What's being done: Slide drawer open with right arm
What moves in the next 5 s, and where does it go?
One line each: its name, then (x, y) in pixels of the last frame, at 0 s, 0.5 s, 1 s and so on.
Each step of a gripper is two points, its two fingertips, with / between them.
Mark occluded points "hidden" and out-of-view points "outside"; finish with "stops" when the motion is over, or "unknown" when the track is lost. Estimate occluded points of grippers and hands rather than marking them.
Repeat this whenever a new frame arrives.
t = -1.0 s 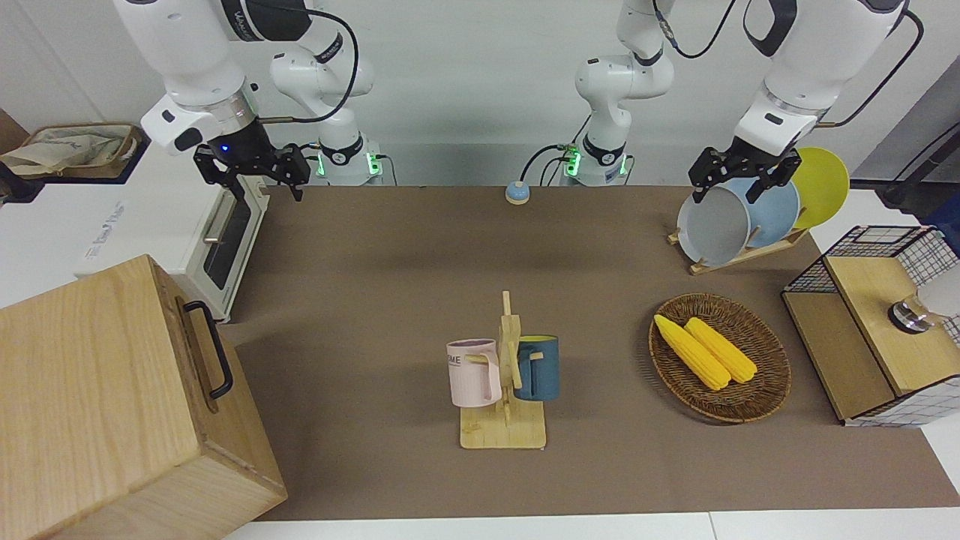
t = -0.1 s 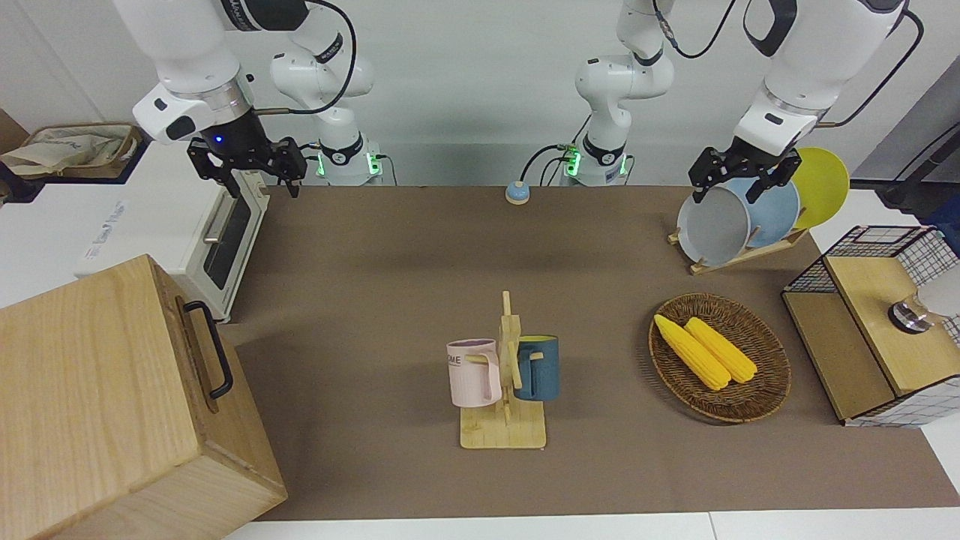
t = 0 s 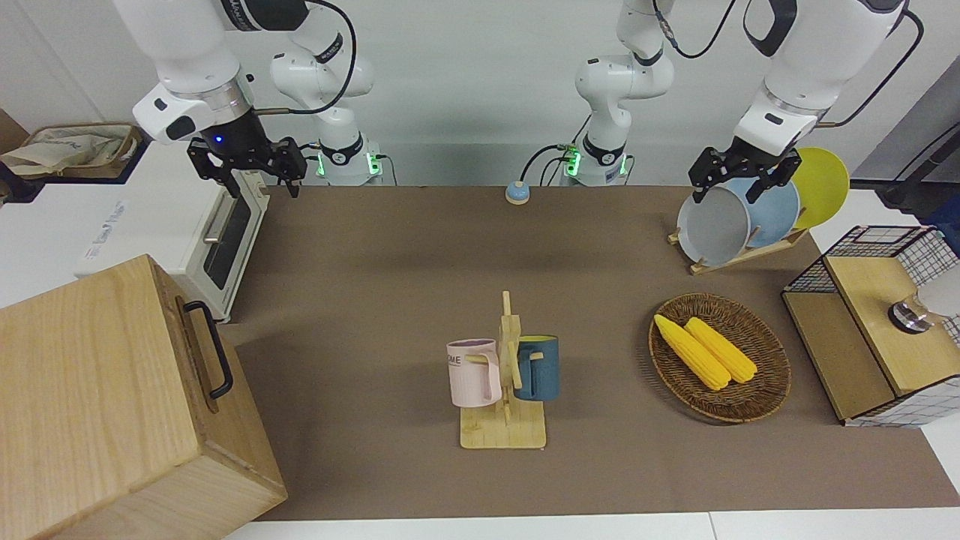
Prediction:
left gripper: (235, 197)/(294, 197) (235, 197)/(294, 197) (236, 197)/(295, 197) (240, 195)/(301, 197) (243, 191)/(306, 199) (253, 193)/(312, 212) (268, 214)/(312, 248) (274, 230)/(309, 269) (260, 261)/(293, 295) (234, 307)/(266, 332) (209, 326)/(232, 345)

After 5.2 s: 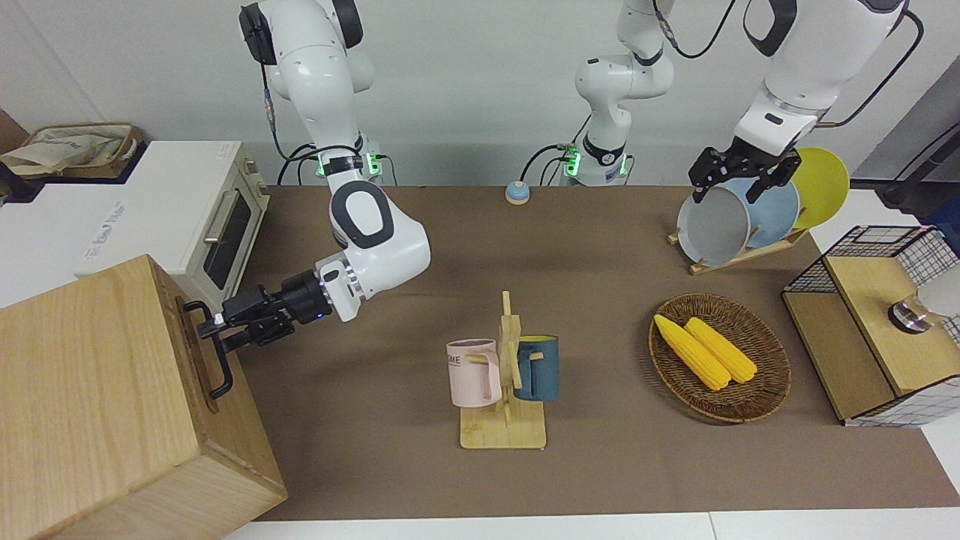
wooden drawer with black handle: (123, 408) (123, 408) (137, 402) (180, 383) (245, 353) (274, 339) stops
small green packet: hidden hidden hidden (226, 328) (284, 305) (314, 292) stops
left gripper: (199, 333)/(219, 349) (201, 339)/(208, 347) (215, 333)/(221, 341) (260, 314)/(266, 323) (328, 285)/(334, 294) (358, 273)/(364, 282) (363, 268)/(370, 280) (372, 260)/(380, 283) (385, 248)/(400, 273) (396, 233)/(421, 258) (367, 195)/(415, 216)

